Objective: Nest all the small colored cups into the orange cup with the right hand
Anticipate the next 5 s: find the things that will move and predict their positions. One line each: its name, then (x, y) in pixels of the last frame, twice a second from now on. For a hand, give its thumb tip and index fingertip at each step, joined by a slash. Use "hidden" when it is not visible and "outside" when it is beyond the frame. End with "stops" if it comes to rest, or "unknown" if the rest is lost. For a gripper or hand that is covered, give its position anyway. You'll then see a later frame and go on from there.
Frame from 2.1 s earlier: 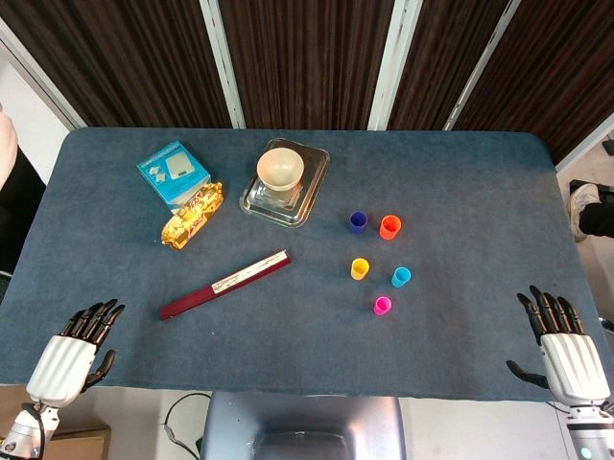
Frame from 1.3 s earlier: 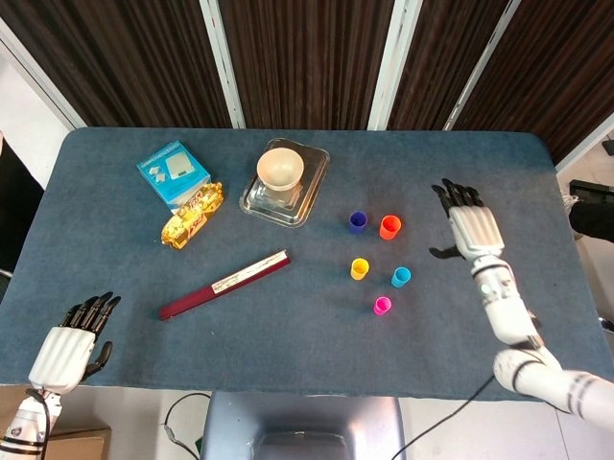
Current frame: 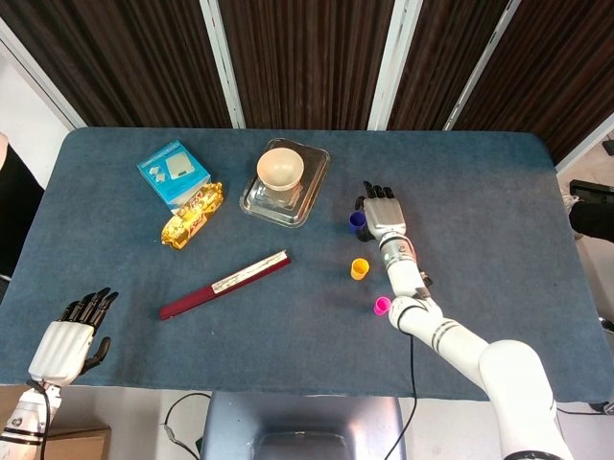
dark purple cup: (358, 222) (358, 222) (373, 214) (396, 212) (395, 218) (390, 226) (390, 226) (390, 226) (390, 226) (390, 226) hidden
yellow cup: (360, 269) (360, 269) (360, 269) (360, 269) (360, 269) (360, 269) (360, 269) (360, 269) (360, 269) (361, 260) (374, 228)
left robot hand: (107, 337)/(118, 292) (108, 338)/(118, 293) (112, 340)/(122, 296) (116, 342)/(127, 298) (116, 342)/(126, 297) (113, 340)/(125, 296) (115, 343)/(127, 298) stops
right robot hand: (359, 233)/(356, 207) (357, 231)/(357, 210) (372, 223)/(373, 201) (395, 221)/(396, 200) (393, 227)/(394, 204) (385, 236)/(383, 193) (369, 273)/(358, 236) (364, 281)/(353, 251) (361, 278)/(354, 255) (361, 269)/(357, 250) (372, 237)/(371, 217)

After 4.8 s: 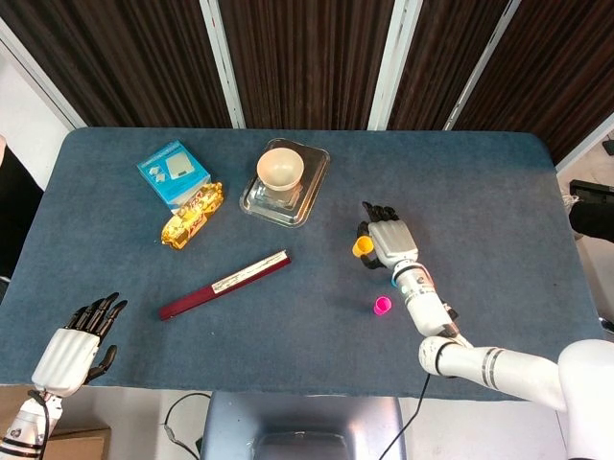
yellow cup: (363, 246) (391, 200) (390, 210) (391, 217) (390, 225) stops
light blue cup: (401, 277) (401, 277) (401, 277) (401, 277) (401, 277) (401, 277) (401, 277) (401, 277) (400, 270) (402, 243) (400, 209)
right robot hand: (362, 256)/(359, 236) (389, 210)/(390, 190) (385, 221)/(390, 199) (390, 227)/(390, 207) (389, 233)/(386, 195) (399, 269)/(390, 233) (405, 289)/(393, 258) (402, 286)/(394, 263) (399, 279)/(396, 260) (400, 251)/(399, 232) (398, 216)/(399, 198)

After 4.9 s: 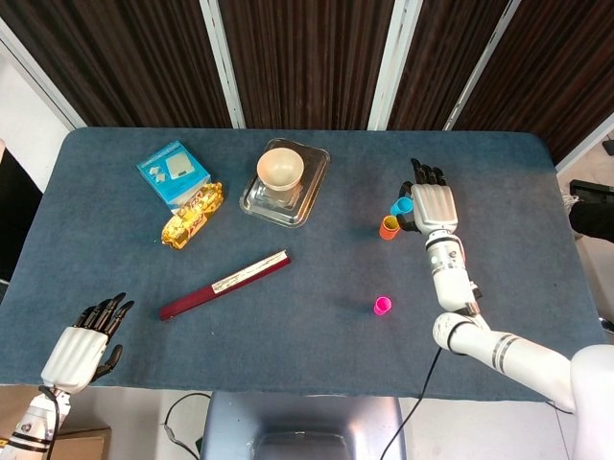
light blue cup: (401, 207) (397, 216) (390, 224) stops
pink cup: (382, 306) (382, 306) (382, 306) (382, 306) (382, 306) (382, 306) (382, 305) (380, 273) (399, 205) (397, 215) (392, 222)
right robot hand: (399, 215)/(400, 196) (394, 223)/(396, 206) (394, 233)/(395, 191) (389, 310)/(370, 267) (390, 319)/(376, 288) (385, 314)/(374, 292) (382, 313)/(376, 296) (379, 282)/(376, 264) (396, 214)/(397, 196) (395, 223)/(396, 206) (394, 229)/(393, 196)

